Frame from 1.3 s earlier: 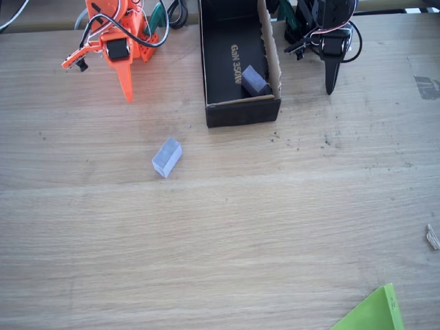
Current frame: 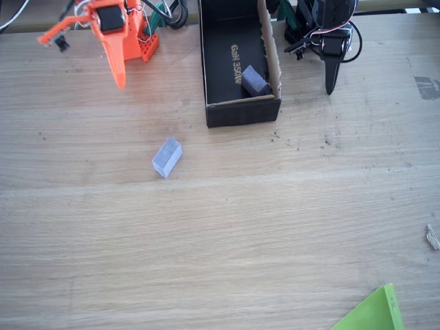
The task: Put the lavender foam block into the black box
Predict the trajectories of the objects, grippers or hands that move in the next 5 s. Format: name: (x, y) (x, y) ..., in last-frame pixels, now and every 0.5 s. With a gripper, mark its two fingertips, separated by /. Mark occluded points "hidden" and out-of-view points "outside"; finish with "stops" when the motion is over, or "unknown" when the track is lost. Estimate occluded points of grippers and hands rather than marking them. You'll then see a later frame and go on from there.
left gripper: (121, 86)/(122, 88) (135, 89)/(136, 91) (149, 91)/(151, 93) (155, 107)/(157, 108) (158, 118)/(161, 120) (159, 124)/(175, 135) (156, 125)/(184, 148) (153, 133)/(179, 160) (154, 140)/(181, 167) (157, 145)/(184, 173) (157, 151)/(185, 179)

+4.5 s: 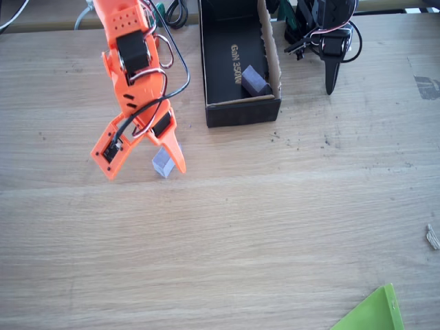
lavender foam block: (167, 157) (167, 157) (168, 159) (167, 157) (162, 125) (188, 76) (221, 25) (220, 41) (219, 57) (219, 69) (219, 69)
left gripper: (157, 145)/(184, 173) (157, 151)/(185, 179) (157, 157)/(182, 187) (158, 157)/(171, 176) (156, 127)/(164, 141) (183, 78)/(194, 89) (218, 25)/(232, 33) (200, 36)/(214, 42) (182, 47)/(197, 51) (161, 63)/(175, 66) (133, 103)/(136, 106)

